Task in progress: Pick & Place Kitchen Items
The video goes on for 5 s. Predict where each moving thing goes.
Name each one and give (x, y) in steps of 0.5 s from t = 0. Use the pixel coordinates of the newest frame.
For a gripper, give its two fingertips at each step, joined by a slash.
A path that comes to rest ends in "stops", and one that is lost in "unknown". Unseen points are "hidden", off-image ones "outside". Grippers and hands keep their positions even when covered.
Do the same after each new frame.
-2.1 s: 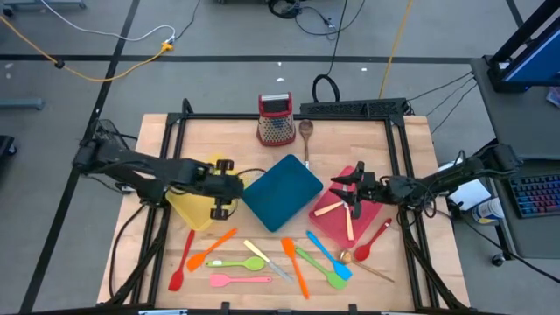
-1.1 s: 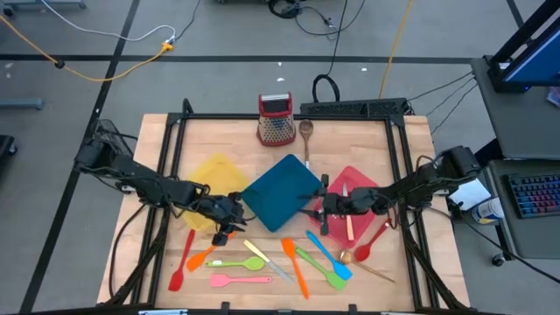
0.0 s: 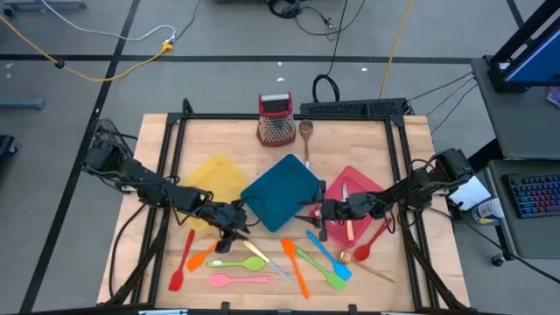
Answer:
yellow-handled knife: (268, 261) (270, 258) (273, 255) (275, 249) (279, 239) (288, 222) (291, 217) (290, 216) (291, 214) (298, 211) (318, 205)
orange silicone brush: (295, 265) (297, 262) (300, 259) (303, 256) stops
robot's left gripper: (249, 235)/(247, 241) (252, 238)/(248, 249) (252, 242)/(250, 248) (257, 241)/(255, 246) (256, 231)/(255, 236) (266, 214)/(266, 220) (271, 211)/(270, 217) (273, 211)/(272, 217) (274, 210)/(274, 216) stops
robot's right gripper: (293, 215)/(293, 205) (293, 216)/(293, 205) (293, 216)/(293, 205) (293, 216)/(294, 205) (293, 216)/(294, 205) (285, 222)/(285, 211) (283, 221)/(282, 210) (283, 220)/(282, 210) (282, 212)/(282, 208) (284, 214)/(284, 210) (309, 205)/(309, 201)

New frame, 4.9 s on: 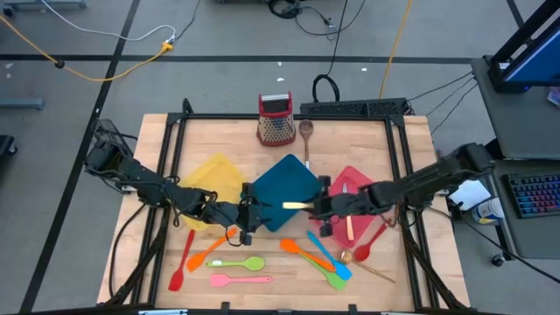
yellow-handled knife: (312, 206) (339, 205) stops
robot's right gripper: (301, 207)/(301, 203) (327, 207)/(326, 203) (335, 212)/(334, 208) (335, 214)/(334, 210) (331, 210)/(330, 203) (323, 207)/(323, 198) (316, 222)/(314, 212) (294, 250)/(293, 240) (308, 257)/(309, 248) (308, 260)/(310, 252) (312, 263)/(314, 254)

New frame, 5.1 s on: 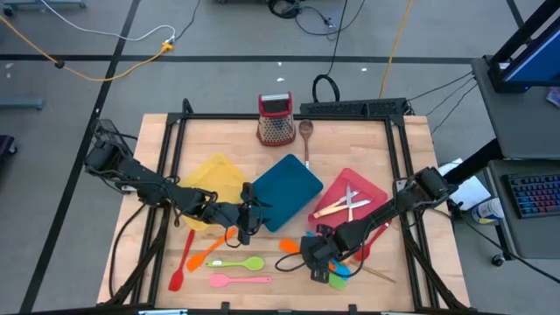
orange silicone brush: (305, 254) (304, 257) (298, 253) (292, 230) (288, 199) (286, 186) (284, 194) stops
robot's left gripper: (272, 206)/(271, 219) (272, 206)/(270, 219) (272, 206)/(270, 219) (271, 205)/(270, 217) (258, 186)/(259, 196) (249, 189)/(250, 201) (246, 195)/(247, 207) (243, 206)/(245, 218) (234, 226)/(236, 238) (224, 245)/(226, 256) (211, 246)/(215, 256)
robot's right gripper: (312, 263)/(313, 255) (310, 261)/(310, 260) (306, 259)/(306, 258) (299, 237)/(299, 236) (291, 196)/(291, 195) (290, 186)/(289, 184) (289, 189)/(287, 183) (279, 204)/(277, 197) (266, 221)/(264, 214) stops

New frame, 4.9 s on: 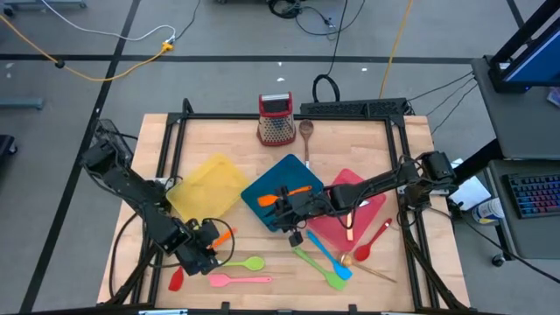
orange spatula: (210, 250) (210, 250) (210, 250) (210, 250) (210, 250) (210, 249) (214, 247) (223, 246) (229, 246) (233, 248) (240, 249)
robot's left gripper: (212, 244)/(216, 254) (206, 250)/(211, 260) (206, 246)/(211, 256) (207, 244)/(212, 254) (206, 243)/(210, 253) (209, 246)/(211, 251) (214, 247)/(215, 248) (219, 245)/(220, 248) (226, 245)/(227, 247) (230, 250)/(231, 252) (239, 250)/(239, 253)
robot's right gripper: (266, 225)/(264, 218) (267, 225)/(266, 218) (268, 225)/(267, 218) (268, 225)/(267, 218) (268, 225)/(267, 218) (268, 225)/(267, 218) (268, 226)/(266, 219) (264, 249)/(261, 242) (258, 250)/(255, 241) (264, 244)/(260, 234) (268, 249)/(264, 239)

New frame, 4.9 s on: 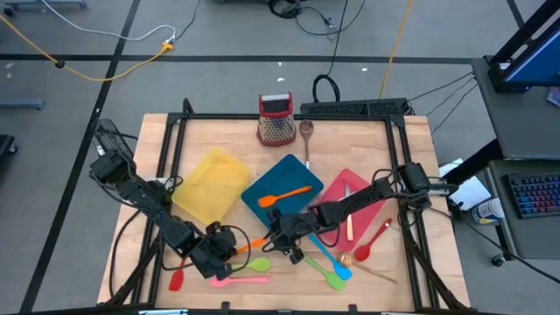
orange spatula: (239, 249) (244, 249) (244, 248) (243, 244) (245, 242) (248, 242) (252, 242) (256, 243) (257, 245) (260, 247) (263, 251)
robot's left gripper: (237, 251)/(237, 253) (246, 248)/(246, 251) (248, 246)/(249, 248) (253, 249)/(253, 252) (246, 245)/(246, 249) (248, 232)/(250, 243) (249, 241)/(249, 245) (256, 244)/(256, 246) (258, 245)/(259, 246) (243, 247)/(244, 253) (239, 249)/(240, 261)
robot's right gripper: (269, 249)/(264, 240) (267, 245)/(263, 237) (265, 245)/(263, 240) (264, 239)/(264, 239) (266, 246)/(265, 244) (277, 250)/(275, 244) (281, 247)/(280, 240) (283, 243)/(283, 237) (284, 240)/(284, 239) (287, 241)/(287, 241) (288, 241)/(288, 241)

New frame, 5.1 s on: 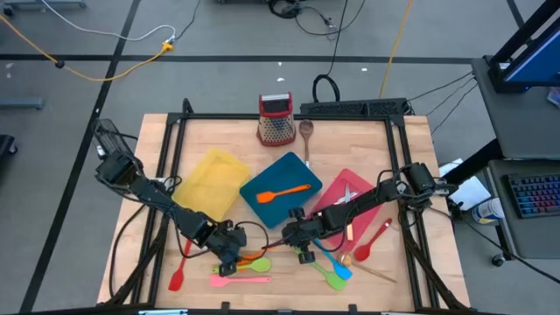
orange spatula: (263, 252) (263, 252) (263, 253) (263, 254) (264, 253) (265, 253) (265, 254) (265, 255) (267, 253) (270, 237) (277, 208)
robot's left gripper: (239, 249)/(240, 261) (242, 258)/(242, 265) (242, 266)/(242, 271) (246, 251)/(246, 259) (243, 255)/(244, 264) (243, 258)/(245, 266) (246, 266)/(246, 270) (247, 266)/(247, 266) (249, 263)/(249, 263) (254, 246)/(254, 247) (261, 208)/(261, 208)
robot's right gripper: (288, 241)/(288, 241) (289, 238)/(289, 238) (285, 237)/(285, 237) (286, 238)/(286, 238) (287, 238)/(287, 238) (287, 238)/(287, 238) (286, 238)/(286, 238) (286, 238)/(286, 238) (288, 233)/(288, 233) (296, 221)/(296, 221) (298, 220)/(298, 220)

